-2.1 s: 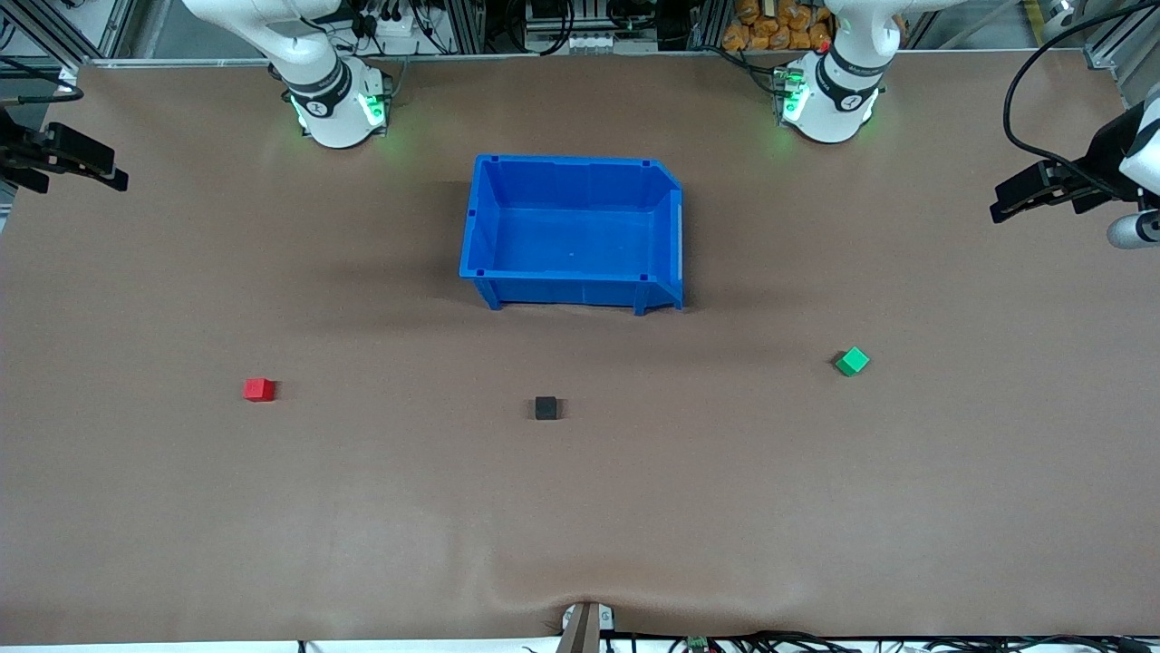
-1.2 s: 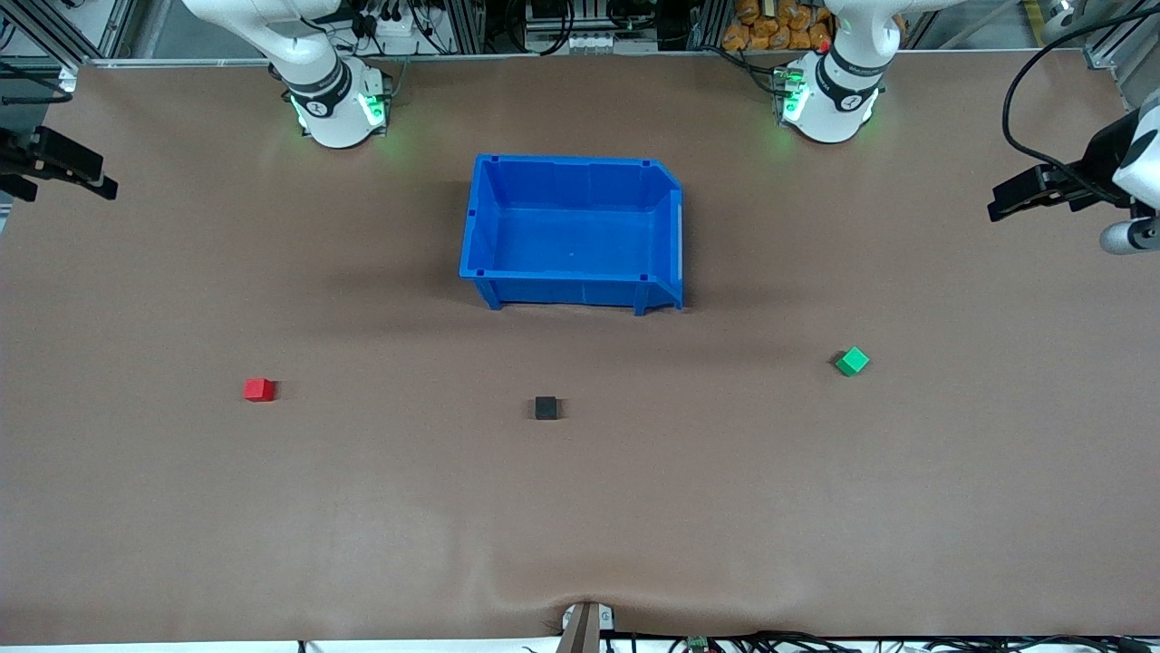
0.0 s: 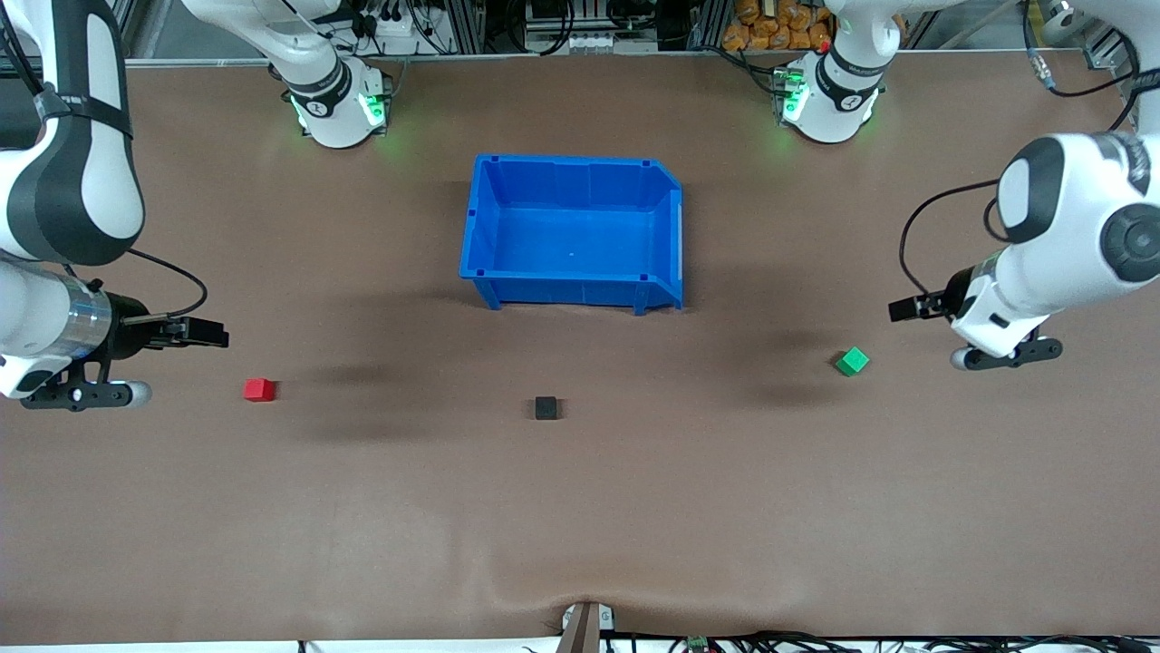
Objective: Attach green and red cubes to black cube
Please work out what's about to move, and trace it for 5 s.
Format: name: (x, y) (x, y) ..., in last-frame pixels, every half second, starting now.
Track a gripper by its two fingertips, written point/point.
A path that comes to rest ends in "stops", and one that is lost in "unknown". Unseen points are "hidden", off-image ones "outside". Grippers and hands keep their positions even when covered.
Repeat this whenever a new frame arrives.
red cube: (259, 390) (259, 390) (259, 390) (259, 390) (259, 390) (259, 390) (259, 393) (259, 398) (259, 404) (309, 423) (341, 434)
green cube: (852, 361) (852, 361) (852, 361) (852, 361) (852, 361) (852, 361) (841, 366) (816, 377) (791, 389) (743, 407) (699, 419)
robot's left gripper: (897, 320)/(952, 311) (884, 348)/(928, 327) (867, 371)/(902, 342) (862, 377)/(890, 350) (859, 376)/(884, 352) (857, 375)/(880, 353) (852, 372)/(865, 359) (837, 381)/(849, 366) (797, 398)/(805, 380) (750, 419)/(754, 398) (701, 428)/(702, 406)
robot's right gripper: (164, 342)/(224, 340) (169, 359)/(218, 363) (185, 401)/(232, 408) (216, 412)/(260, 419) (236, 398)/(280, 394) (240, 394)/(284, 386) (245, 386)/(285, 378) (256, 387)/(275, 383) (251, 399)/(269, 390) (299, 426)/(315, 410) (332, 438)/(345, 418)

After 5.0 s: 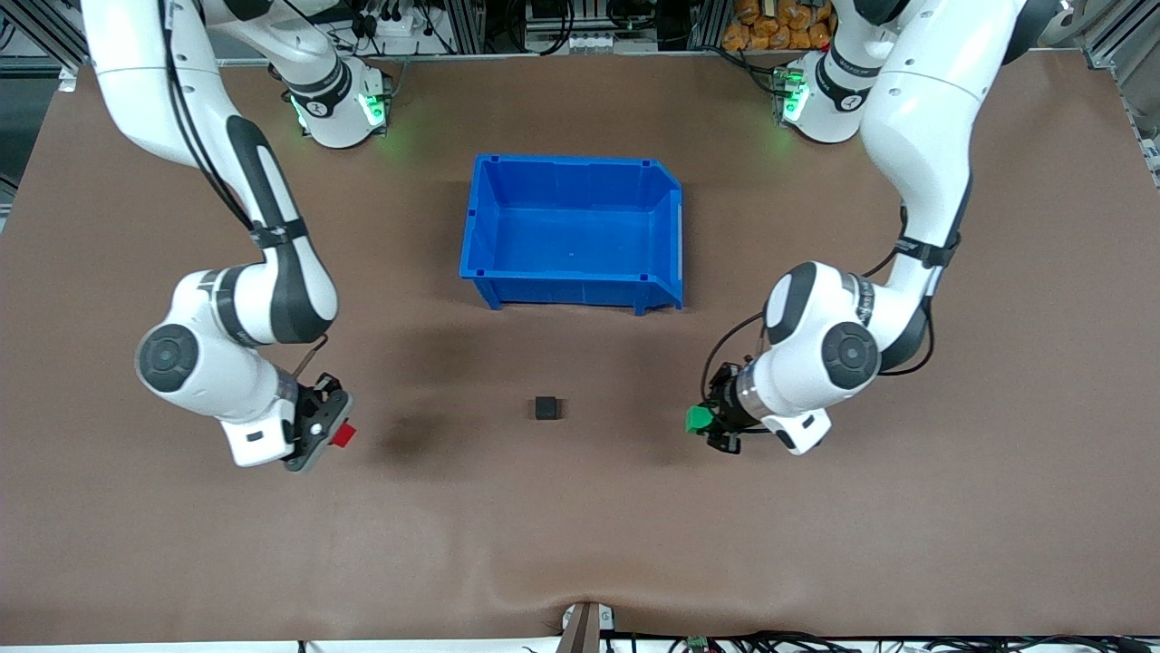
red cube: (341, 434) hidden hidden hidden hidden hidden (526, 403) stops
green cube: (700, 419) (685, 419) (670, 419) (656, 419) (656, 423) (652, 425) (632, 426) (599, 423) (584, 415) (576, 411) (570, 408)
robot's left gripper: (704, 428)/(705, 406) (673, 430)/(672, 408) (669, 428)/(669, 406) (663, 427)/(661, 405) (662, 432)/(660, 410) (661, 433)/(659, 411) (639, 431)/(636, 410) (604, 433)/(603, 413) (584, 421)/(586, 401) (584, 418)/(585, 399) (574, 416)/(575, 397)
robot's right gripper: (330, 439)/(343, 419) (418, 427)/(425, 406) (475, 421)/(481, 401) (505, 414)/(511, 394) (516, 413)/(522, 394) (510, 431)/(523, 389) (413, 462)/(441, 411) (208, 460)/(262, 413) (109, 402)/(175, 371) (128, 314)/(192, 303) (90, 252)/(155, 246)

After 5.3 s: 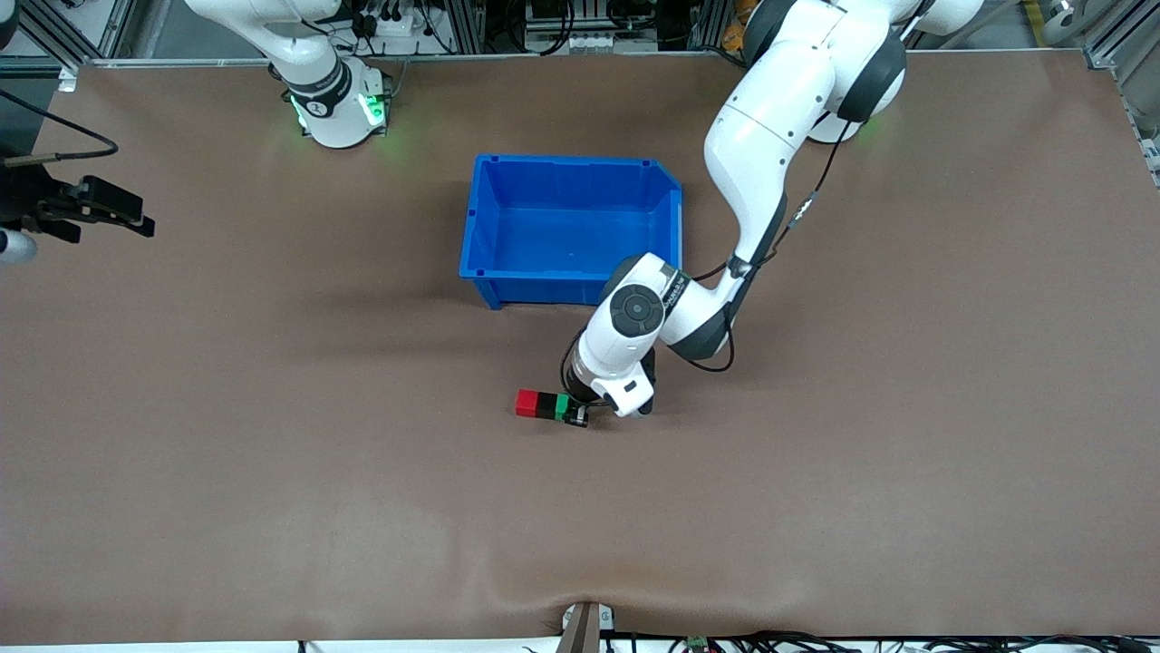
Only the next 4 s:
robot's left gripper: (569, 413)/(571, 394) (573, 407)/(574, 388) (583, 400)/(583, 381) (602, 411)/(609, 363) (721, 387)/(754, 337) (849, 356)/(897, 314) (959, 297)/(1016, 268) (968, 234)/(1032, 218) (943, 195)/(1017, 184)
robot's right gripper: (83, 236)/(151, 230) (59, 232)/(130, 226) stops

